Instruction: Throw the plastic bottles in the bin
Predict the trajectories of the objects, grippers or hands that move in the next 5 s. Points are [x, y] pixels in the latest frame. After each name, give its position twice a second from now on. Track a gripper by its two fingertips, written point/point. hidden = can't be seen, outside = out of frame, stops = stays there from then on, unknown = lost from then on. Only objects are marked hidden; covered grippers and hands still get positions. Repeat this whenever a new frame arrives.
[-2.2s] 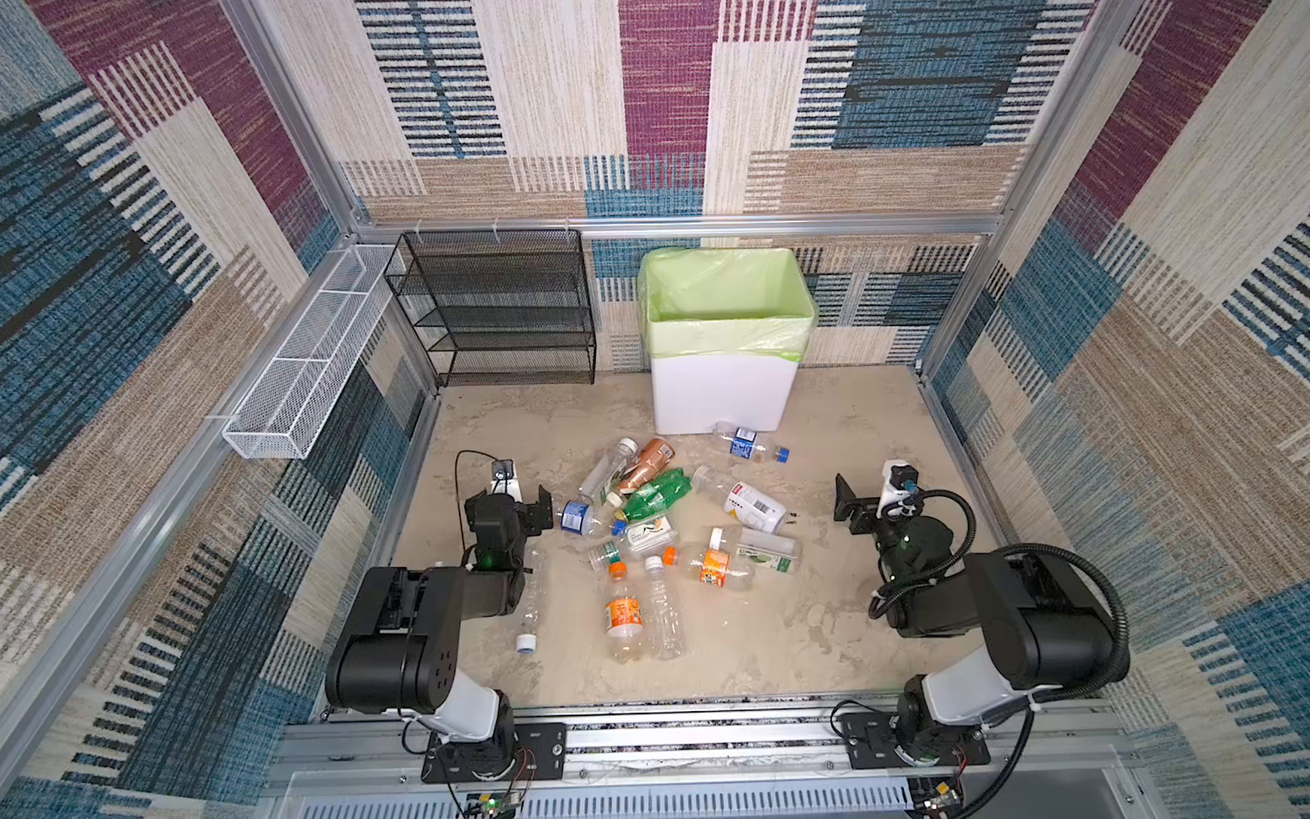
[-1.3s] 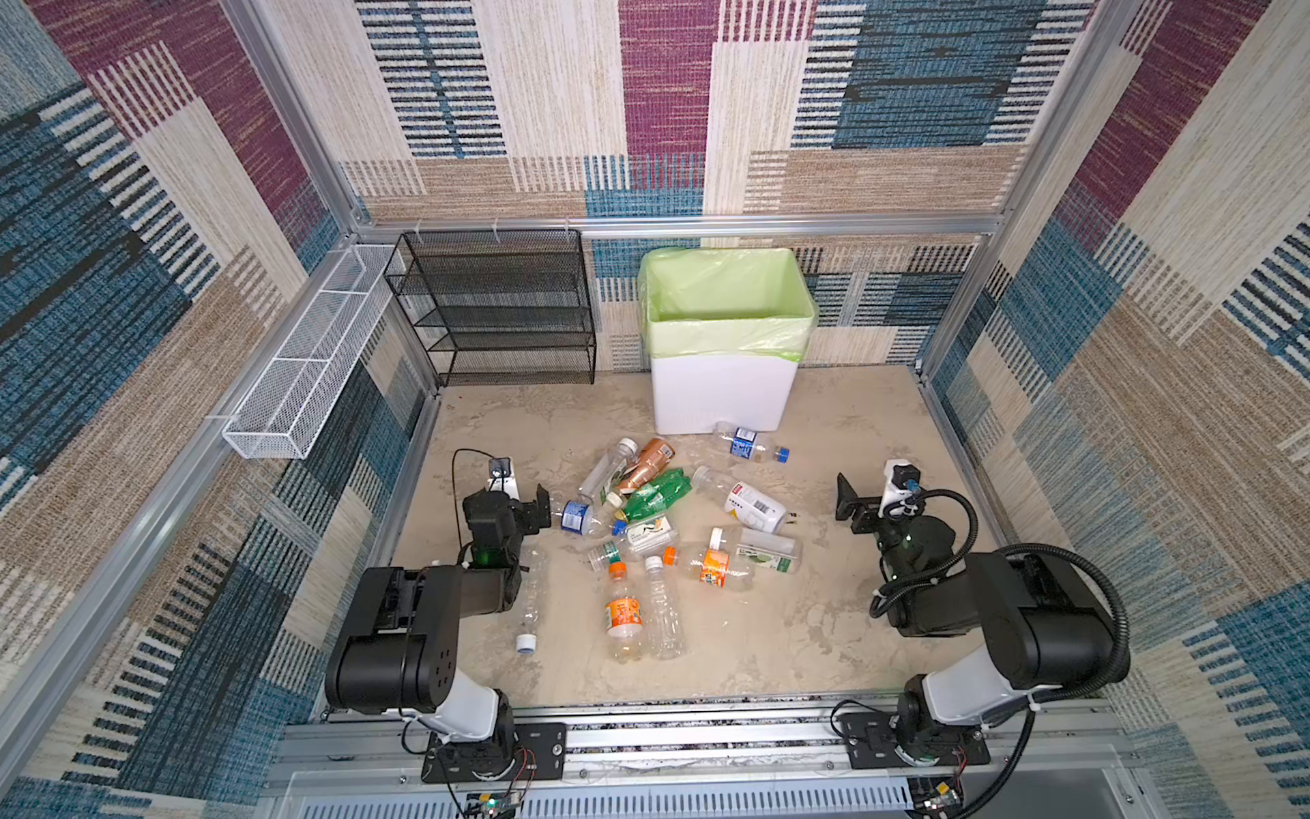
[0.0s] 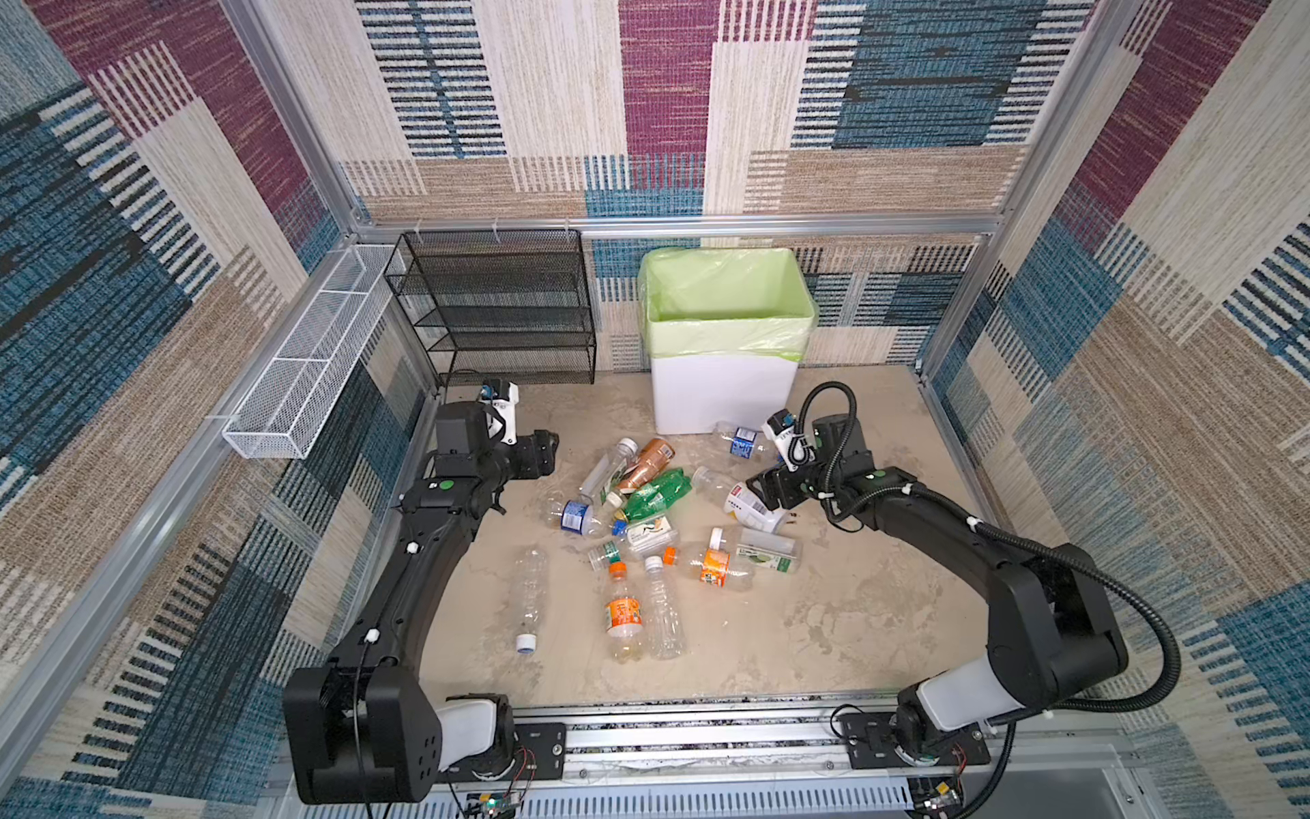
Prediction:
white-labelled bottle: [745, 500] [745, 500] [748, 484] [776, 447] [844, 378] hidden hidden hidden hidden hidden hidden
clear bottle with white cap: [528, 598] [528, 598] [528, 598] [528, 598] [528, 598] [528, 598] [528, 598] [528, 598] [531, 592] [537, 564] [555, 460]
left gripper: [559, 434]/[551, 459] [569, 434]/[559, 459] [569, 434]/[559, 459] [569, 435]/[558, 460] [569, 436]/[557, 462] [553, 460]/[552, 489] [522, 504]/[544, 538] [522, 547]/[553, 569] [523, 569]/[556, 579] [526, 553]/[557, 553] [539, 458]/[573, 448]
right gripper: [749, 481]/[770, 510] [727, 504]/[749, 526] [733, 490]/[756, 513] [763, 455]/[792, 473] [828, 390]/[874, 391] [827, 316]/[862, 336] [753, 235]/[755, 283] [794, 322]/[793, 366] [812, 365]/[811, 408] [811, 370]/[811, 413] [814, 379]/[814, 422]

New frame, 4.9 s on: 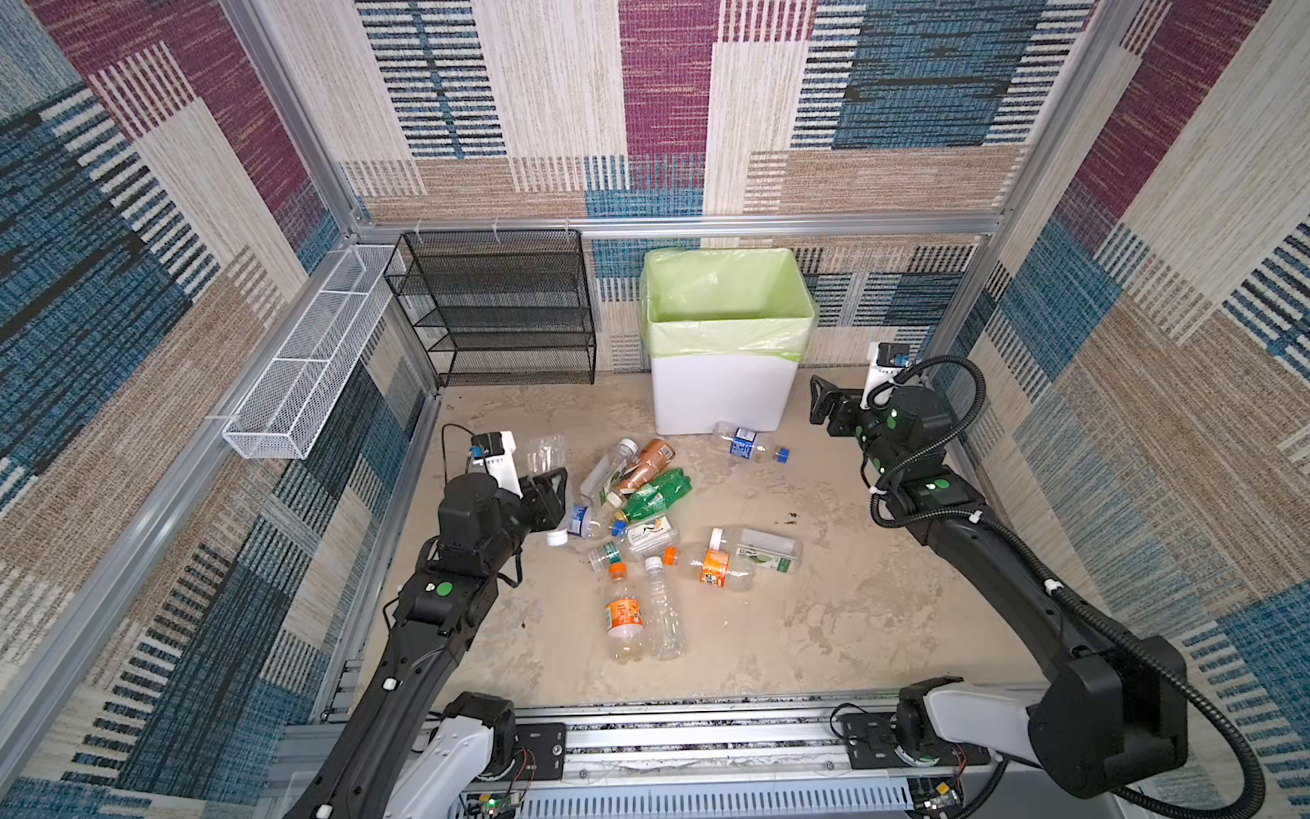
clear bottle with white cap: [549, 487] [572, 365] [611, 293] [686, 268] hidden hidden hidden hidden hidden hidden hidden
clear bottle with green label: [757, 547] [757, 547] [757, 547] [757, 547] [757, 547] [757, 547] [757, 547] [756, 543] [755, 539] [755, 538] [757, 507]
left gripper: [534, 481]/[565, 471] [547, 377]/[595, 369] [580, 285]/[633, 281] [649, 227]/[686, 226] [631, 287]/[657, 276] [589, 416]/[581, 444] stops
right gripper: [813, 377]/[813, 420] [825, 382]/[821, 427] [829, 383]/[826, 430] [797, 405]/[805, 449] [749, 459]/[772, 493] [745, 530]/[768, 555] [749, 541]/[771, 567] [749, 538]/[771, 563] [748, 535]/[768, 558] [745, 536]/[766, 559] [747, 508]/[769, 535]

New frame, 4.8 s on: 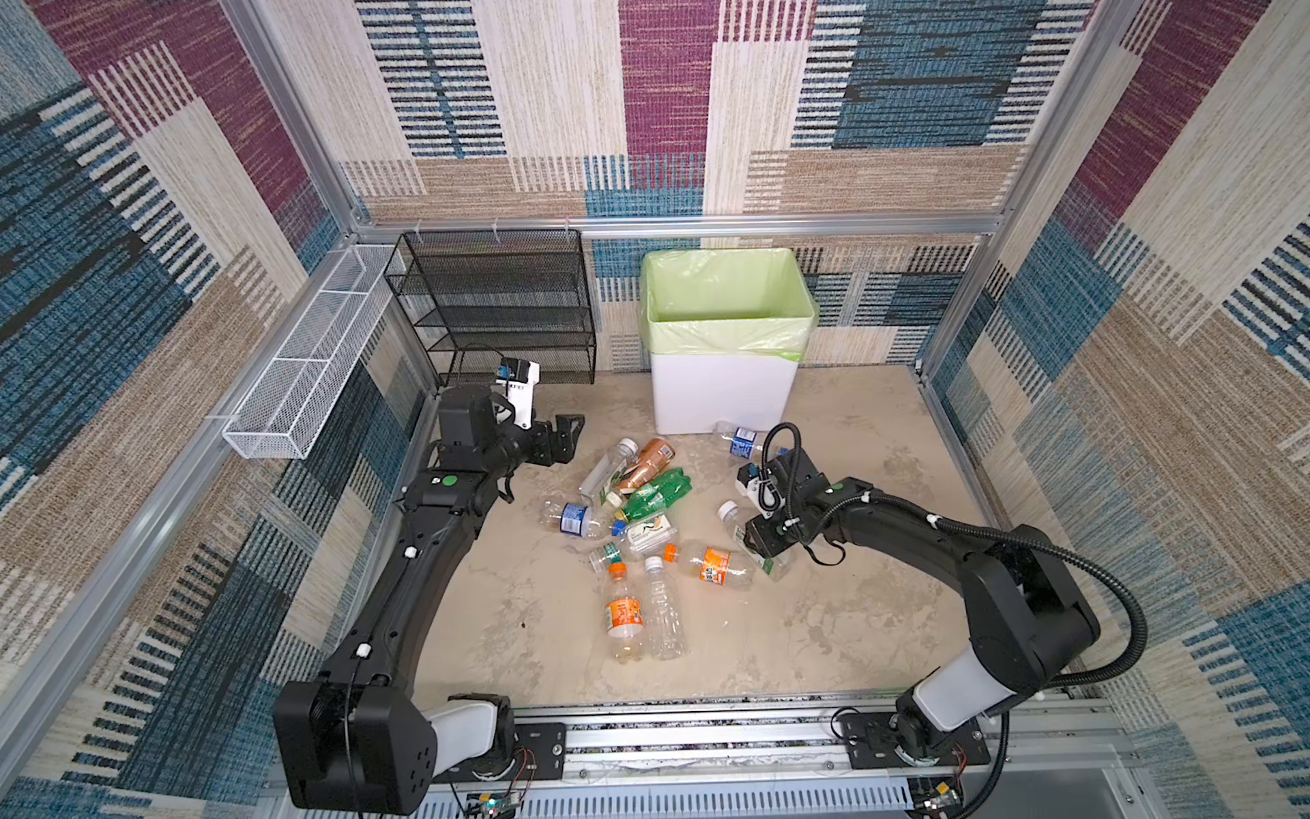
clear bottle with green label: [755, 538] [759, 460] [838, 390] [917, 336] hidden hidden hidden hidden hidden hidden hidden
blue-labelled bottle with blue cap: [749, 444] [749, 444] [749, 444] [749, 445] [748, 447] [747, 451] [745, 464] [741, 486] hidden hidden hidden
right gripper: [745, 536]/[766, 559] [750, 466]/[774, 499] [823, 400]/[857, 428] [879, 337]/[919, 361] [802, 284]/[824, 322] [738, 276]/[750, 323] [723, 449]/[753, 482] [703, 557]/[731, 578] [698, 571]/[725, 591] [703, 566]/[728, 587] [707, 562]/[732, 584]

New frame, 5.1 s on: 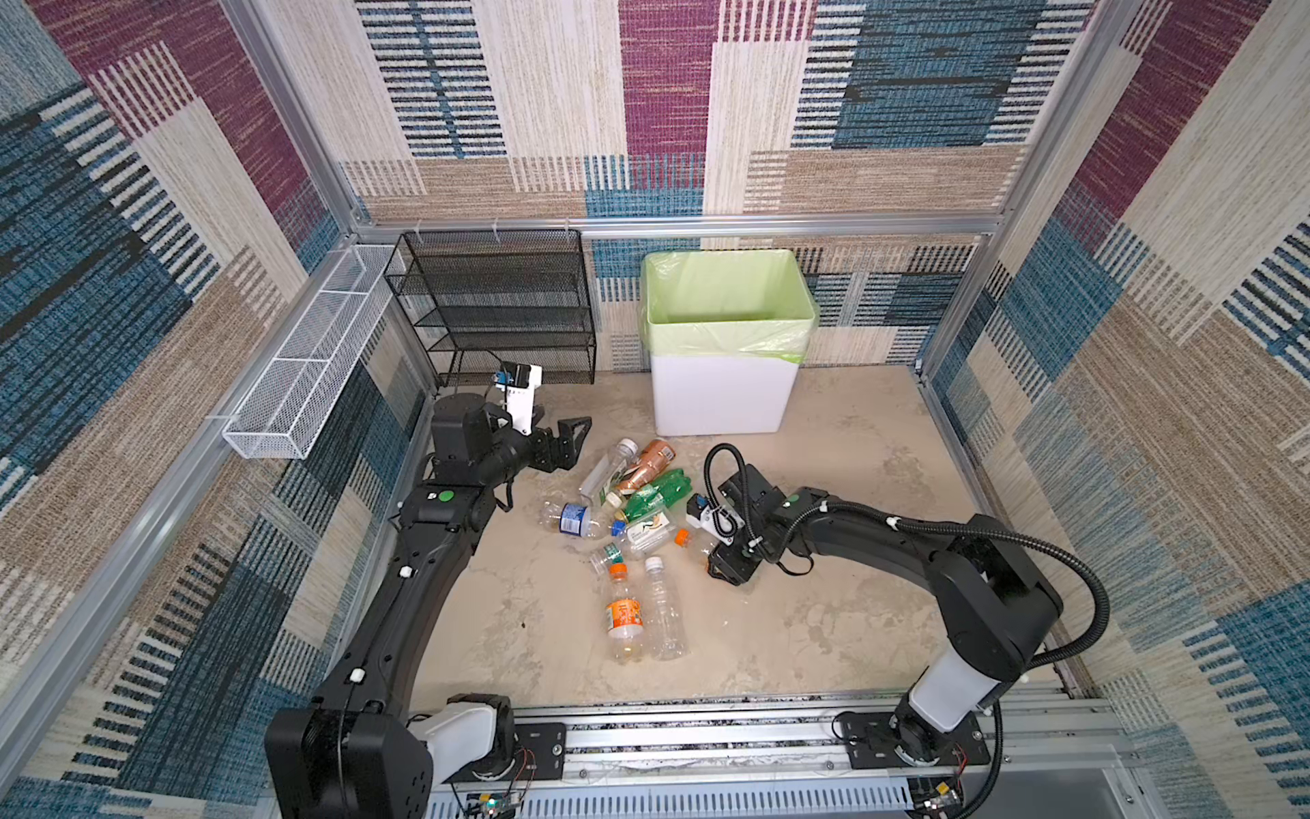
orange-capped bottle: [718, 555] [720, 549] [743, 480] [836, 383] [883, 207] hidden hidden hidden hidden hidden hidden
blue-labelled bottle with blue cap: hidden hidden [741, 526] [741, 526] [741, 526] [741, 526] [741, 526] [741, 526] [758, 570] [761, 577] [754, 581]
right gripper: [708, 561]/[733, 584] [710, 559]/[735, 580] [729, 498]/[760, 524] [807, 391]/[855, 407] [839, 214]/[900, 228] [748, 233]/[767, 274] [731, 357]/[752, 398] [725, 500]/[751, 525] [715, 541]/[740, 564] [718, 541]/[743, 563] [728, 560]/[751, 582]

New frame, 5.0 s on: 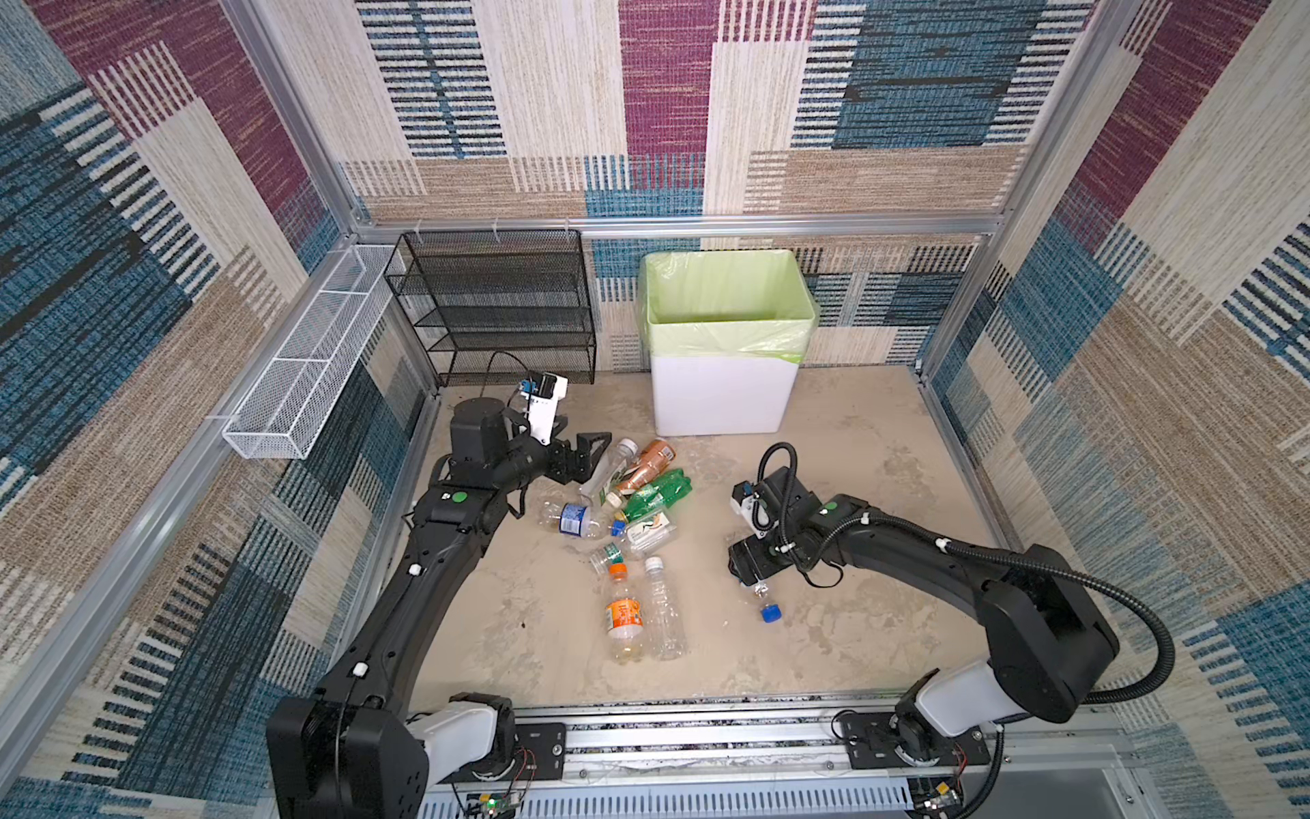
blue-labelled bottle with blue cap: [753, 581] [751, 565] [773, 434] [784, 336] [718, 311] hidden hidden hidden hidden hidden hidden
square bottle with yellow-white label: [637, 541] [637, 541] [637, 541] [637, 541] [637, 541] [637, 541] [635, 538] [635, 537] [640, 522] [650, 472] [651, 396]
left gripper: [612, 434]/[594, 465] [612, 434]/[594, 465] [613, 435]/[594, 466] [625, 448]/[604, 480] [647, 473]/[622, 508] [661, 518]/[637, 547] [673, 524]/[649, 551] [672, 524]/[649, 547] [673, 507]/[651, 533] [673, 468]/[642, 486] [670, 401]/[632, 405]
right gripper: [729, 561]/[751, 584] [729, 550]/[751, 573] [750, 429]/[785, 449] [775, 291]/[809, 315] [743, 164]/[745, 225] [806, 258]/[809, 319] [827, 379]/[825, 428] stops

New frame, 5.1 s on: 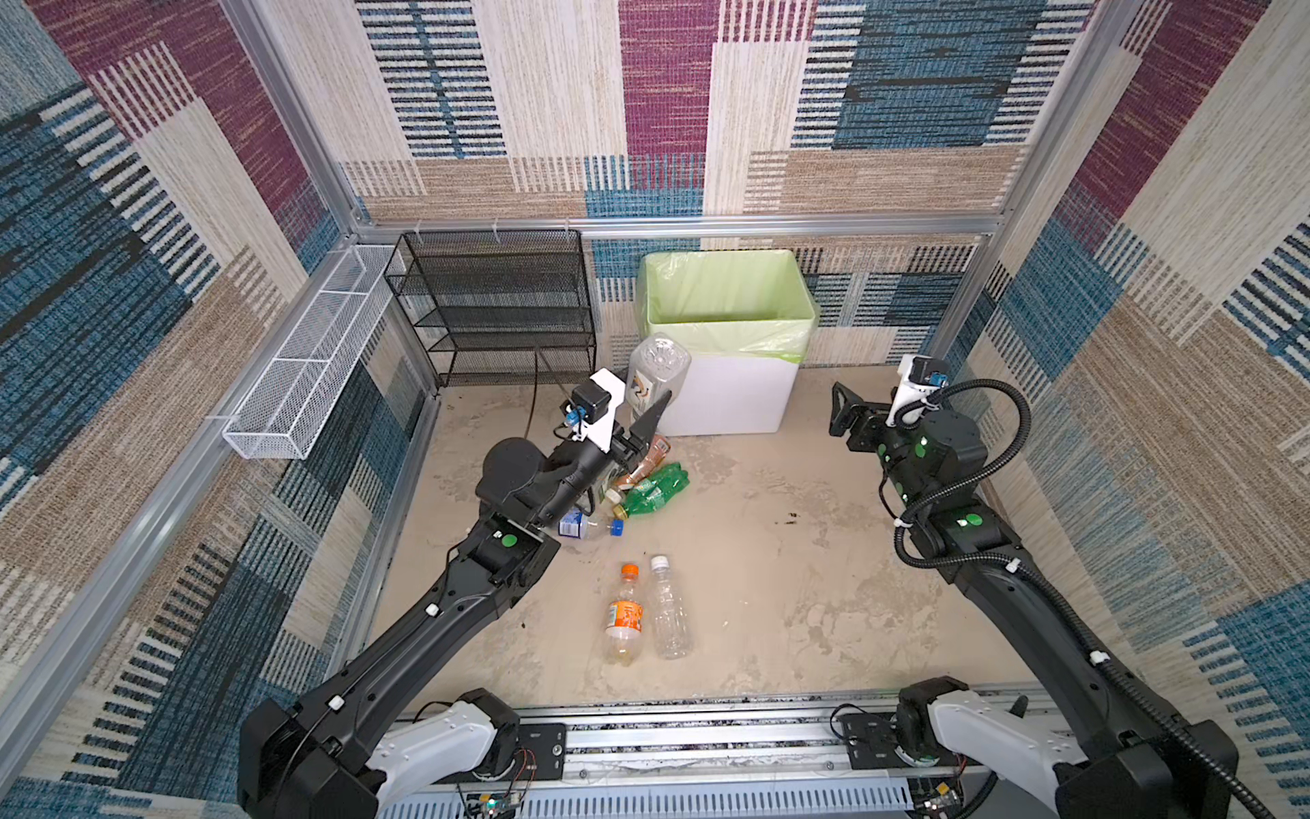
square bottle with yellow-white label: [651, 385] [656, 278] [704, 180] hidden hidden hidden hidden hidden hidden hidden hidden
clear ribbed bottle with white cap: [667, 608] [667, 608] [667, 608] [667, 608] [667, 608] [667, 608] [678, 601] [715, 555] [781, 450] [876, 331] [746, 302]
blue-labelled bottle with blue cap: [579, 522] [579, 521] [579, 521] [576, 527] [575, 533] [576, 533] [577, 533] [575, 542] [573, 551] stops
left gripper: [669, 391]/[631, 393] [682, 293]/[629, 280] [731, 192]/[684, 199] [713, 238]/[671, 261] [650, 330]/[621, 357] [575, 433]/[569, 466] [576, 439]/[570, 472] [579, 442]/[571, 474] [586, 445]/[575, 477] [599, 448]/[587, 485] [612, 499]/[599, 538]
right gripper: [835, 383]/[831, 432] [837, 393]/[834, 442] [831, 402]/[830, 450] [810, 425]/[814, 470] [741, 492]/[755, 528] [660, 581]/[681, 606] [661, 598]/[683, 620] [694, 557]/[716, 582] [751, 448]/[783, 482] [838, 320]/[895, 349] [757, 222]/[769, 272]

